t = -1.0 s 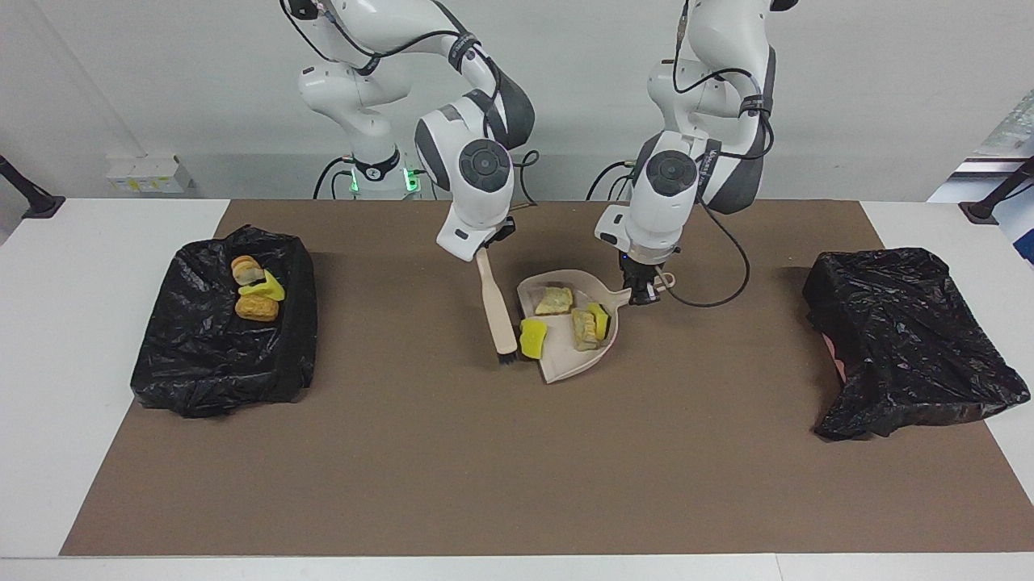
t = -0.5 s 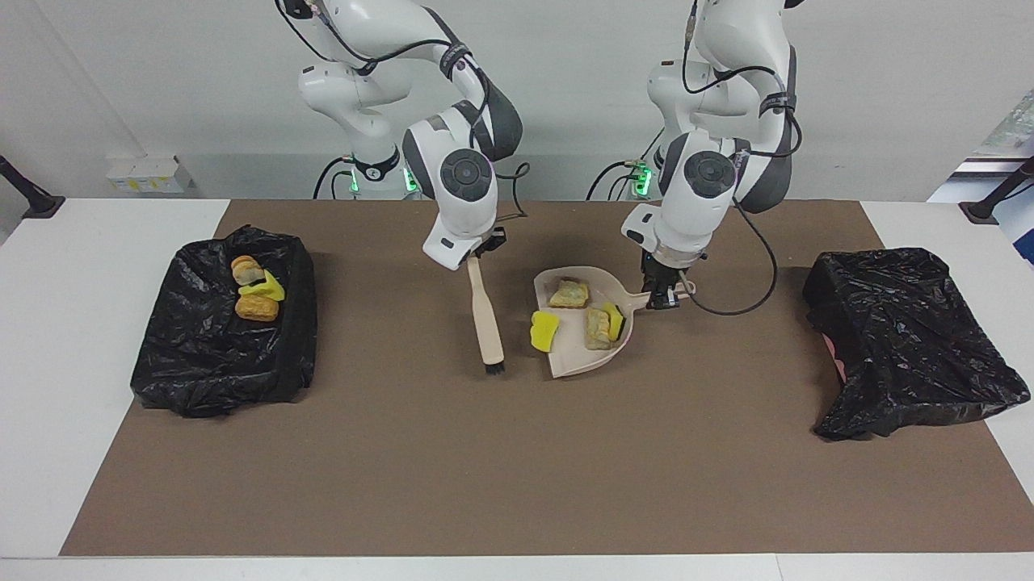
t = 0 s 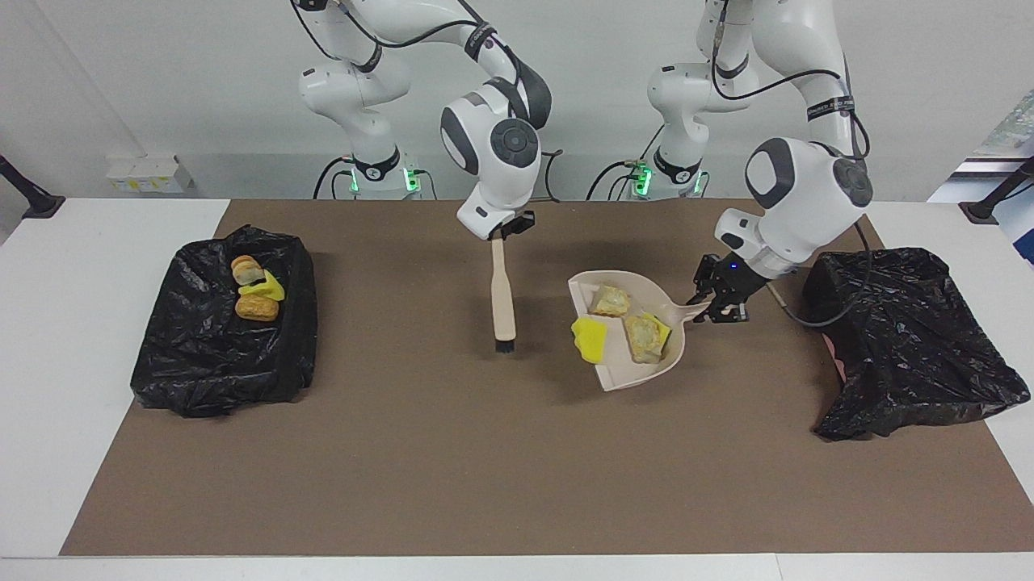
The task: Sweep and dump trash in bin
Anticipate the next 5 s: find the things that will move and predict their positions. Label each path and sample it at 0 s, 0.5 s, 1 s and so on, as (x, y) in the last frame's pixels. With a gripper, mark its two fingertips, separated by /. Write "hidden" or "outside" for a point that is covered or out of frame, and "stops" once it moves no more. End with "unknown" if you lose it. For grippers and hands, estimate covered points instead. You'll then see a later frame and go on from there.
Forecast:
beige hand brush: (501, 292) (531, 256) (544, 243) stops
beige dustpan: (632, 326) (686, 322) (766, 309) (860, 300) (942, 300) (964, 303) (979, 295) (994, 280) (978, 281) (885, 311) (799, 329)
yellow sponge piece: (590, 339) (664, 335) (758, 324) (854, 317) (936, 316) (935, 331) (907, 351) (913, 350) (913, 350) hidden (913, 350)
ridged pastry piece: (611, 300) (672, 295) (755, 281) (849, 272) (931, 270) (937, 279) (883, 314) (884, 314) (884, 315) hidden (884, 315)
tan bread chunk: (641, 337) (702, 332) (784, 320) (880, 310) (965, 305) (963, 316) (928, 337) (942, 343) (953, 345) stops
yellow and green sponge: (658, 331) (716, 327) (797, 313) (894, 301) (981, 295) (990, 303) (968, 308) (951, 303) (908, 310) hidden (908, 310)
robot's left gripper: (691, 308)/(697, 321) (736, 301)/(744, 315) (826, 290)/(834, 303) (935, 272)/(945, 285) (1029, 261)/outside outside outside outside outside (936, 237)/(954, 246) (816, 260)/(834, 265)
robot's right gripper: (489, 239)/(501, 238) (529, 200)/(540, 201) (537, 197)/(547, 197) (535, 201)/(550, 201) (525, 214)/(563, 215) (474, 247)/(518, 254) (374, 224)/(427, 231) (315, 189)/(374, 200) (300, 197)/(357, 209) stops

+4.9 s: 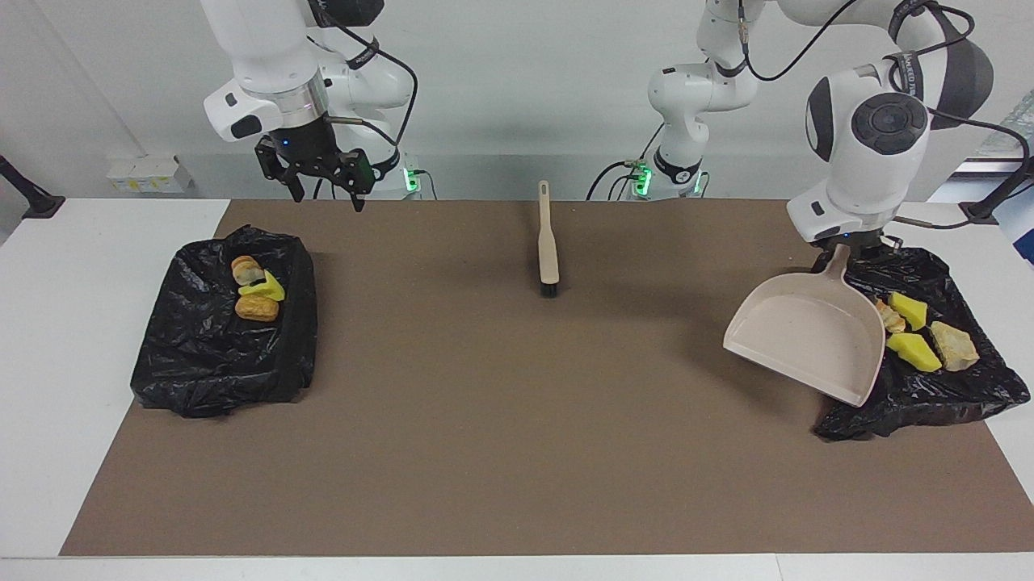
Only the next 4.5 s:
beige dustpan: (809, 329) (713, 330) (627, 328) (562, 346) (553, 360) stops
robot's left gripper: (828, 258)/(847, 263) (709, 263)/(726, 265) (609, 255)/(625, 255) (549, 287)/(564, 288) (542, 307)/(557, 307) (551, 310)/(595, 308) (640, 318)/(689, 318) (745, 292)/(797, 295) (797, 272)/(849, 271) (757, 259)/(812, 261)

